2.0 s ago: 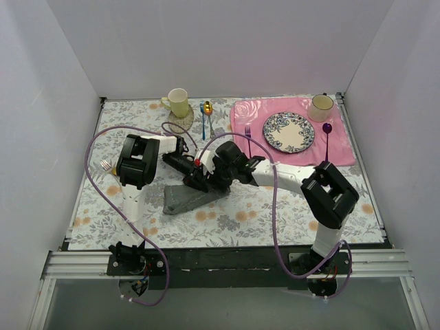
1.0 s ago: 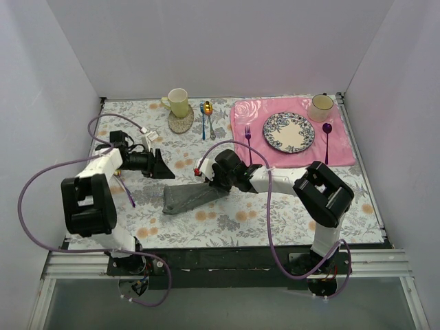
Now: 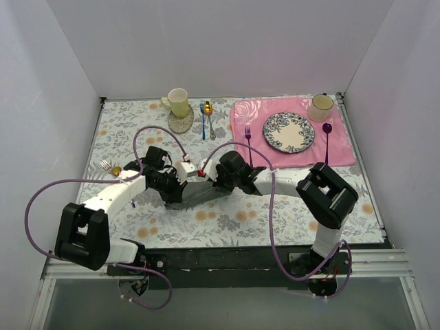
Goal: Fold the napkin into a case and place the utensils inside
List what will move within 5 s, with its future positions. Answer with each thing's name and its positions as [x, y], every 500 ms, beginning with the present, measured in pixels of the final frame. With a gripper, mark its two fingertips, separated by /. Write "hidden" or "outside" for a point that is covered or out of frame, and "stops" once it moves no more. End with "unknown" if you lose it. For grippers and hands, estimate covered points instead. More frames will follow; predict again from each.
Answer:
robot's left gripper: [182, 200]/[182, 201] [183, 187]/[184, 188] [182, 187]/[183, 188] [182, 187]/[183, 188] [182, 187]/[183, 188] [182, 187]/[183, 188] [175, 175]/[182, 179] [186, 174]/[193, 182] [195, 181]/[198, 186] [196, 187]/[197, 188] [195, 189]/[196, 189]
robot's right gripper: [218, 182]/[218, 182] [219, 182]/[219, 182] [219, 182]/[219, 182] [210, 175]/[213, 167] [200, 182]/[201, 179] [203, 188]/[203, 186] [204, 187]/[204, 186] [204, 187]/[204, 186] [204, 187]/[204, 186] [207, 187]/[208, 183] [217, 176]/[222, 162]

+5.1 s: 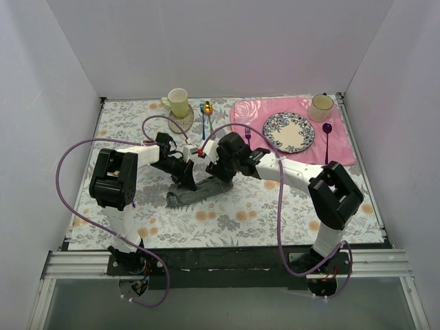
gray cloth napkin: [198, 192] [197, 192] [197, 193] [197, 193] [196, 194] [196, 195] [196, 195] [196, 196] [195, 194] [193, 184] [195, 184]
robot's left gripper: [195, 189]/[196, 190] [195, 189]/[196, 190] [195, 189]/[196, 190] [195, 190]/[196, 191] [195, 190]/[196, 191] [195, 191]/[196, 191] [195, 187]/[199, 190] [198, 190]/[200, 191] [197, 189]/[198, 189] [192, 178]/[193, 179] [193, 182]/[194, 184]
robot's right gripper: [218, 177]/[224, 163] [222, 179]/[222, 179] [222, 180]/[223, 179] [219, 183]/[223, 173] [218, 185]/[222, 176] [220, 182]/[220, 182] [220, 182]/[220, 182] [220, 182]/[220, 182] [219, 189]/[225, 175] [227, 171]/[236, 155] [222, 156]/[230, 144]

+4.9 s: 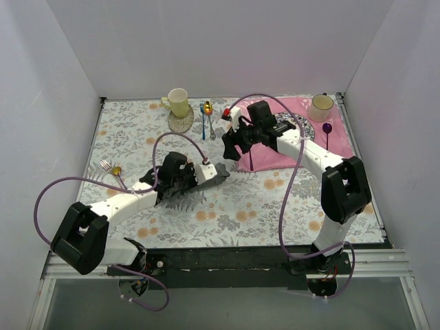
gray cloth napkin: [195, 184] [197, 185] [204, 184] [201, 188] [197, 193] [195, 195] stops
robot's left gripper: [194, 179]/[194, 181] [194, 181]/[195, 183] [204, 178]/[205, 180] [198, 194]/[199, 195] [197, 191]/[197, 192] [196, 191]/[197, 192] [196, 191]/[197, 191] [194, 186]/[200, 188] [204, 187]/[210, 189] [206, 190]/[207, 191] [206, 192]/[207, 192]
robot's right gripper: [223, 157]/[232, 144] [217, 165]/[224, 155] [222, 168]/[228, 156] [226, 172]/[233, 161] [216, 181]/[222, 166] [213, 185]/[217, 170] [216, 181]/[216, 181] [217, 181]/[217, 181] [217, 180]/[217, 180] [218, 182]/[219, 179] [217, 183]/[220, 170]

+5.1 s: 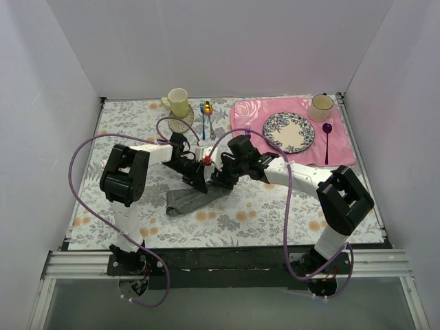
robot's left gripper: [206, 192]/[207, 192] [206, 192]/[207, 193] [204, 189]/[208, 190] [208, 188]/[211, 187] [208, 189]/[209, 189] [197, 178]/[198, 179] [199, 184]/[201, 186] [200, 188]/[201, 190] [201, 188]/[202, 190] [202, 189]/[203, 190] [197, 187]/[202, 196]
robot's right gripper: [217, 185]/[219, 173] [219, 189]/[219, 186] [218, 187]/[218, 187] [218, 186]/[218, 186] [217, 189]/[218, 184] [223, 178]/[230, 157] [229, 166]/[237, 149] [220, 173]/[221, 154] [215, 191]/[211, 172] [211, 193]/[208, 179] [209, 187]/[209, 187]

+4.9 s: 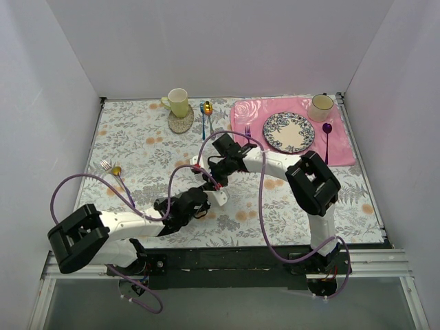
gray cloth napkin: [187, 196] [190, 192] [193, 191] [195, 194] [197, 196] [198, 197] [197, 197] [198, 198] [191, 191] [194, 191] [199, 193]
robot's left gripper: [199, 189]/[202, 195] [178, 178]/[188, 191] [159, 175]/[168, 182] [177, 192]/[182, 199] [172, 203]/[175, 206] [172, 202]/[175, 207] [172, 189]/[177, 195] [169, 206]/[173, 210] [166, 187]/[173, 193] [161, 183]/[169, 189] [178, 192]/[187, 200]
robot's right gripper: [208, 188]/[208, 188] [213, 182]/[213, 182] [219, 185]/[219, 185] [218, 189]/[218, 189] [220, 196]/[218, 190] [218, 213]/[209, 192] [218, 184]/[218, 176] [225, 203]/[225, 198] [215, 217]/[214, 207] [214, 198]/[217, 185] [219, 205]/[222, 195]

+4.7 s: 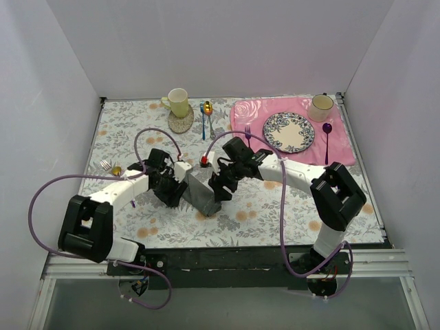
gray cloth napkin: [197, 192] [201, 190] [203, 184] [200, 180] stops
gold spoon with purple handle: [124, 186] [124, 186] [124, 186] [124, 186] [124, 186] [124, 186] [124, 186] [124, 186] [126, 186] [138, 163] [161, 130]
robot's left gripper: [169, 197]/[178, 205] [186, 181]/[195, 190] [179, 175]/[190, 184] [132, 155]/[155, 157] [115, 171]/[138, 164] [121, 172]/[131, 166] [118, 177]/[125, 172] [117, 177]/[122, 174] [122, 180]/[125, 178] [135, 170]/[136, 169] [165, 113]/[166, 113]
robot's right gripper: [215, 200]/[218, 188] [221, 210]/[224, 200] [219, 205]/[221, 194] [218, 199]/[220, 193] [208, 204]/[211, 193] [215, 163]/[223, 142] [224, 168]/[233, 149] [228, 166]/[239, 150] [230, 165]/[241, 150] [225, 155]/[235, 140] [198, 125]/[203, 117]

